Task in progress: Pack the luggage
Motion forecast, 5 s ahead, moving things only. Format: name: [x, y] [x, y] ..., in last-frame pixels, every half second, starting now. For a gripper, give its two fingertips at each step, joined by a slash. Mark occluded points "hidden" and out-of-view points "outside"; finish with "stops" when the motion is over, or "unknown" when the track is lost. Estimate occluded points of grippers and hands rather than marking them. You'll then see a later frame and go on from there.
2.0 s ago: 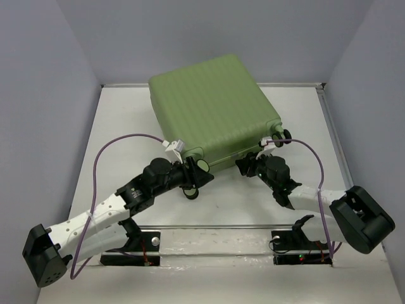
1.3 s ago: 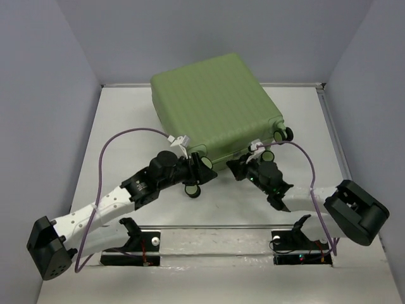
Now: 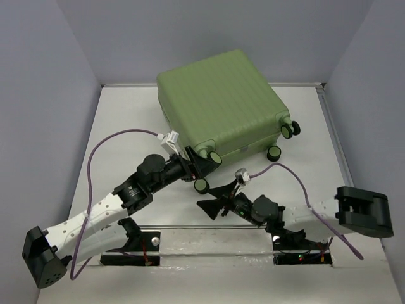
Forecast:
green hard-shell suitcase: [223, 110] [223, 110] [223, 110] [223, 110] [223, 109] [223, 108] [222, 108] [217, 114] stops
robot's left gripper: [205, 165]/[217, 163] [204, 162]/[215, 159] [195, 159]/[206, 156] [188, 177]/[192, 176] [197, 172]/[206, 172] [196, 167]/[203, 166] [199, 166]/[199, 166] [183, 168]/[183, 168] [178, 169]/[178, 169] [183, 169]/[183, 169] [179, 169]/[179, 169]
robot's right gripper: [197, 200]/[208, 189] [206, 161]/[223, 152] [198, 160]/[210, 154] [198, 161]/[210, 154] [197, 161]/[209, 154] [196, 162]/[208, 154] [195, 163]/[207, 154] [215, 159]/[216, 158] [196, 177]/[210, 164] [172, 169]/[190, 156] [170, 170]/[189, 159]

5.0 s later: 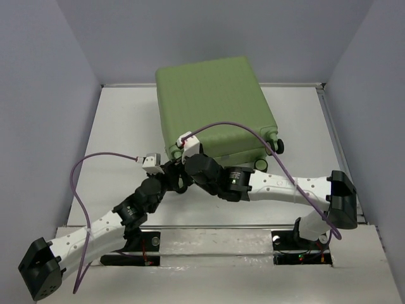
green hard-shell suitcase: [215, 117] [216, 117] [217, 116] [220, 116] [229, 118] [233, 119] [234, 119] [233, 119] [232, 118] [231, 119] [226, 120]
robot's left gripper: [179, 169]/[179, 169] [181, 170]/[181, 170] [182, 170]/[182, 170] [184, 170]/[184, 170] [187, 170]/[187, 170] [191, 169]/[191, 169] [207, 184]/[216, 191] [211, 175]/[220, 179] [208, 175]/[208, 175] [182, 167]/[191, 166] [140, 143]/[156, 139]
robot's right gripper: [169, 171]/[188, 159] [176, 163]/[196, 154] [182, 166]/[200, 156] [187, 161]/[196, 155] [211, 170]/[223, 163] [230, 176]/[241, 169] [229, 176]/[239, 169] [224, 177]/[234, 170] [222, 178]/[232, 171] [219, 179]/[229, 172] [195, 182]/[207, 173]

